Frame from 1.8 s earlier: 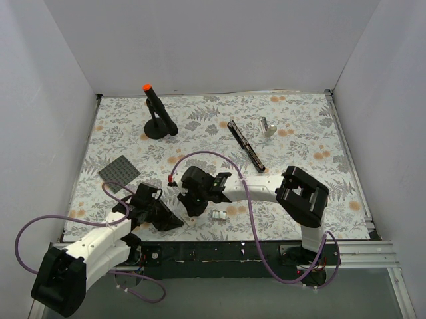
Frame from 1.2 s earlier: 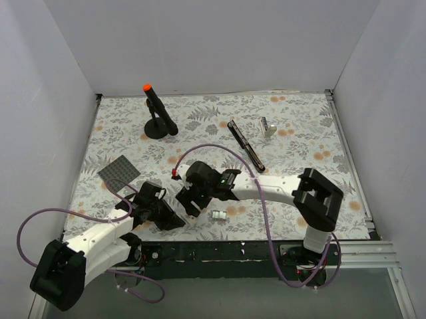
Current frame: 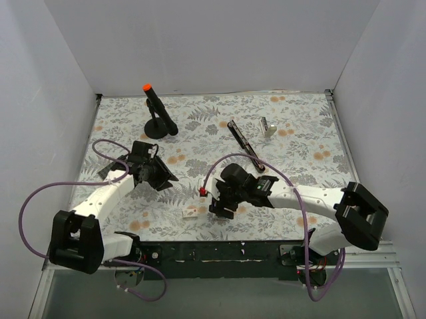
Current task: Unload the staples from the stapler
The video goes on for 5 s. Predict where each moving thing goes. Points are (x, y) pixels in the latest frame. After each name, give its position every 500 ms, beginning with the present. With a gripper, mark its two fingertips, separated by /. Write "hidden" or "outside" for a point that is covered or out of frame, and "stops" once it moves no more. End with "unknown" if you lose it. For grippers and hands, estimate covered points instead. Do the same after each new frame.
small tray of silver staples: (219, 215) (215, 215) (211, 214) (202, 213) (198, 213) (196, 212) stops
robot's left gripper: (173, 185)/(178, 180) (166, 192)/(172, 186) (167, 199)/(173, 193) (172, 205)/(176, 200) (177, 215)/(181, 211) (180, 215)/(183, 212) (180, 215)/(183, 212) (179, 215)/(183, 210) (177, 216)/(182, 212) stops
robot's right gripper: (216, 214)/(218, 198) (220, 223)/(221, 209) (218, 218)/(218, 211) (207, 216)/(207, 210) (204, 217)/(203, 210) (202, 217)/(202, 210) stops

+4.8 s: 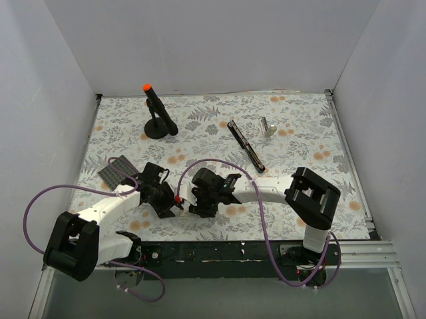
robot's left gripper: (175, 215)/(182, 208) (174, 216)/(182, 209) (174, 216)/(181, 210) (172, 213)/(180, 207) (171, 214)/(176, 211) (172, 216)/(176, 213) (173, 217)/(177, 214) (174, 218)/(178, 215) stops

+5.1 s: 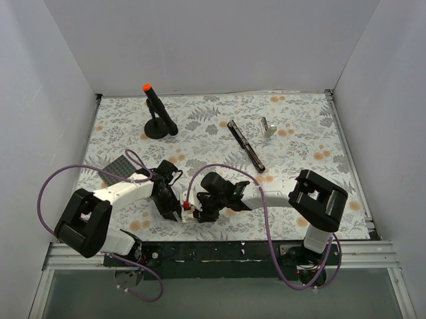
robot's left gripper: (176, 220)/(181, 217) (180, 220)/(184, 217) (178, 217)/(184, 214) (172, 214)/(181, 209) (180, 207)/(185, 204) (179, 214)/(183, 212) (180, 217)/(183, 215) (181, 218)/(185, 216) (182, 218)/(186, 216) (178, 215)/(186, 210) (178, 216)/(184, 213)
robot's right gripper: (198, 221)/(197, 215) (198, 221)/(197, 215) (198, 223)/(198, 210) (199, 222)/(202, 203) (198, 217)/(213, 207) (200, 217)/(211, 214) (200, 222)/(209, 221) (201, 222)/(208, 221) (201, 220)/(207, 220) (201, 218)/(209, 216) (198, 217)/(205, 216)

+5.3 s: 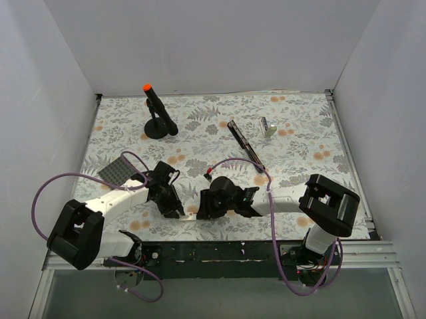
small white staple box: (190, 217) (190, 217) (190, 218) (190, 218) (200, 220) hidden hidden hidden hidden hidden hidden
robot's left gripper: (180, 217)/(185, 214) (183, 216)/(189, 212) (176, 217)/(183, 213) (171, 218)/(176, 215) (187, 224)/(192, 221) (165, 195)/(177, 186) (152, 194)/(173, 181) (152, 193)/(173, 180) (152, 193)/(173, 180) (152, 192)/(173, 180) (153, 189)/(173, 176)
robot's right gripper: (197, 217)/(203, 215) (195, 218)/(201, 217) (190, 217)/(206, 214) (198, 208)/(217, 201) (208, 209)/(226, 201) (190, 217)/(210, 207) (192, 221)/(213, 212) (194, 222)/(214, 214) (194, 221)/(207, 215) (194, 221)/(207, 215) (191, 220)/(208, 213)

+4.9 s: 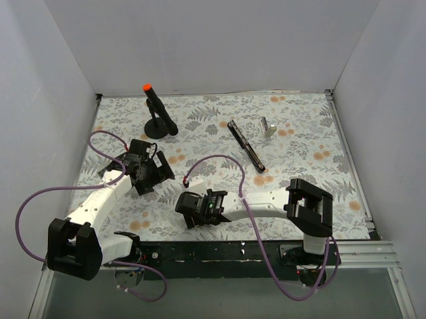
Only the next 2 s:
robot's left gripper: (153, 190)/(173, 177) (153, 189)/(174, 177) (153, 190)/(174, 178) (155, 174)/(176, 162) (152, 134)/(172, 130)
robot's right gripper: (191, 220)/(208, 213) (191, 223)/(208, 216) (195, 224)/(206, 219) (195, 211)/(215, 203) (244, 156)/(267, 154)

